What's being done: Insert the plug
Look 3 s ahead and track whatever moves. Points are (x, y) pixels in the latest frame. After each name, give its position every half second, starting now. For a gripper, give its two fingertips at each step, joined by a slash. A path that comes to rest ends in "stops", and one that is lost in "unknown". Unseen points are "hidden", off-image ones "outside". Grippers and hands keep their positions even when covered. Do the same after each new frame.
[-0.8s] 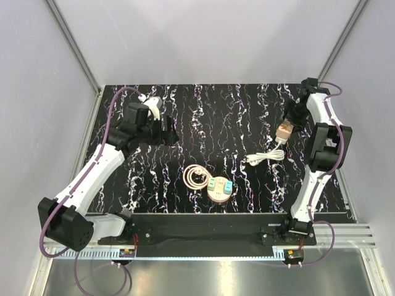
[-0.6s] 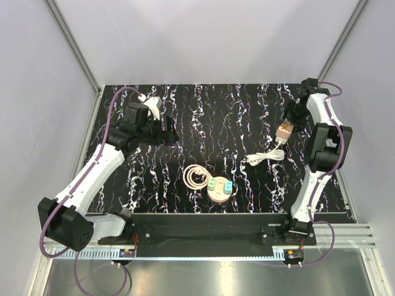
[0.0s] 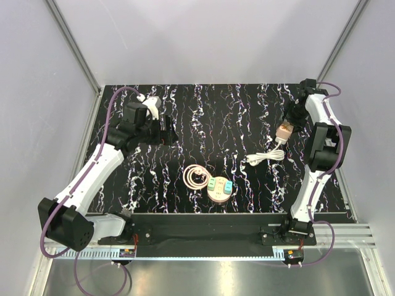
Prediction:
robot's left gripper: (158, 137)/(177, 138) (158, 137)/(177, 138) (157, 137)/(177, 138) (157, 137)/(177, 137) (157, 137)/(177, 137) (159, 116)/(177, 121) (143, 114)/(163, 122)
robot's right gripper: (279, 128)/(291, 133) (279, 129)/(290, 133) (279, 129)/(291, 133) (277, 126)/(292, 131) (277, 117)/(297, 124) (255, 110)/(274, 117) (253, 116)/(268, 120)

